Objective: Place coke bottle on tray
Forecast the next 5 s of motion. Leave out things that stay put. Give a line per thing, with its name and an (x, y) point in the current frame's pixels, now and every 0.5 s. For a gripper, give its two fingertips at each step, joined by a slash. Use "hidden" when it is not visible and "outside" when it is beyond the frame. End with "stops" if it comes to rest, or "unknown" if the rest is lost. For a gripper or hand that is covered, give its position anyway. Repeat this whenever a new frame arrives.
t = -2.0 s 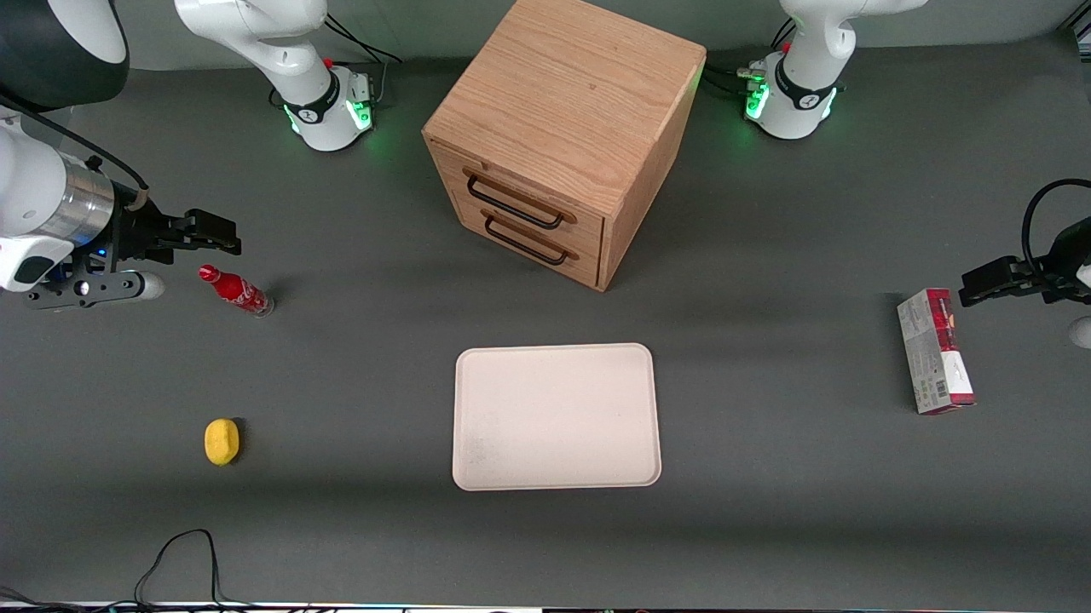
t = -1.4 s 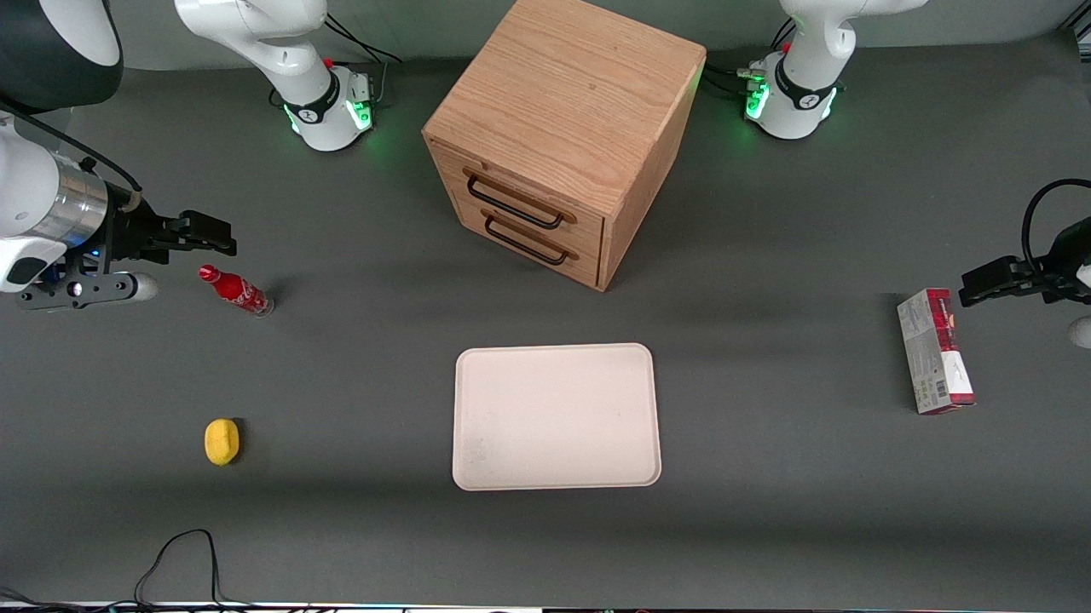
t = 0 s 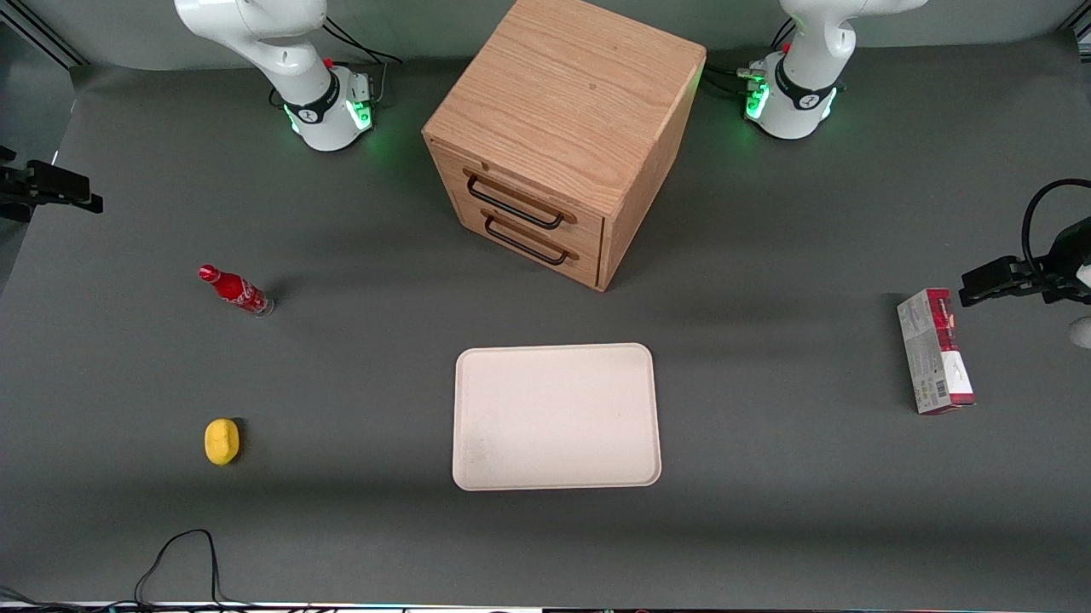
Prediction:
red coke bottle: (237, 291) (237, 291) (237, 291) (237, 291) (237, 291) (237, 291) (230, 291) (215, 289) (201, 288) (186, 300) (247, 340)
gripper: (33, 215)/(100, 206) (91, 234)/(150, 225) (163, 258)/(213, 251) (179, 270)/(226, 263) (189, 273)/(235, 266) (188, 273)/(232, 267) (202, 276)/(226, 273) (207, 276)/(222, 274) (187, 276)/(203, 274) (125, 278)/(146, 276) (205, 319)/(226, 318)

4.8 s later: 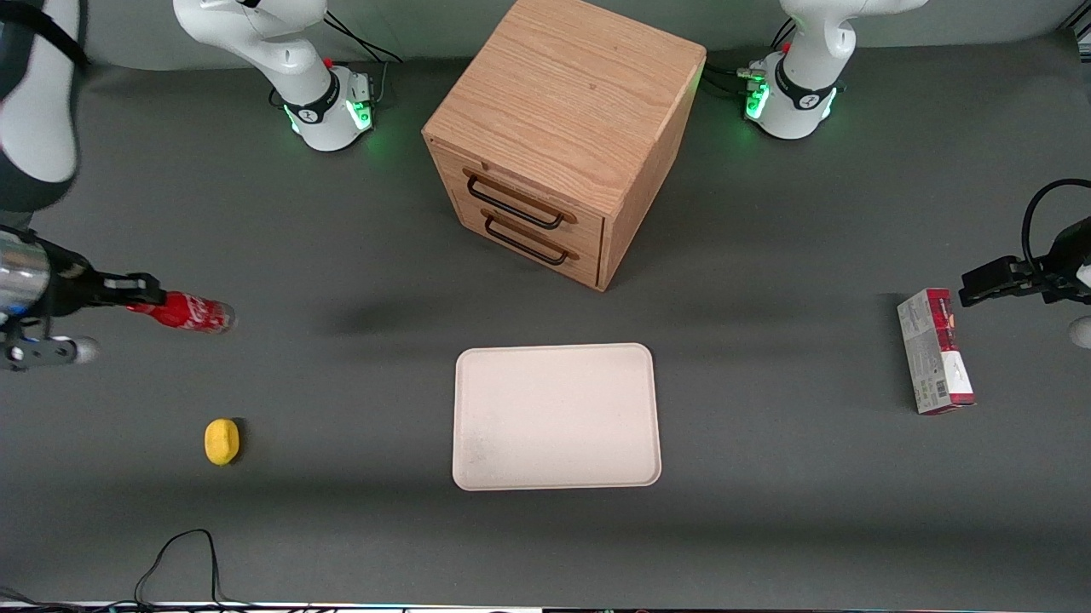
red coke bottle: (184, 313) (320, 370) (440, 426) (459, 446) (468, 453) stops
gripper: (142, 299)/(163, 298) (307, 346)/(326, 348) (415, 408)/(432, 413) (446, 432)/(462, 437) (443, 433)/(466, 440) (428, 427)/(477, 442) (425, 422)/(475, 438) (382, 382)/(438, 395) (248, 323)/(307, 322) (161, 238)/(221, 227) (153, 231)/(215, 220)

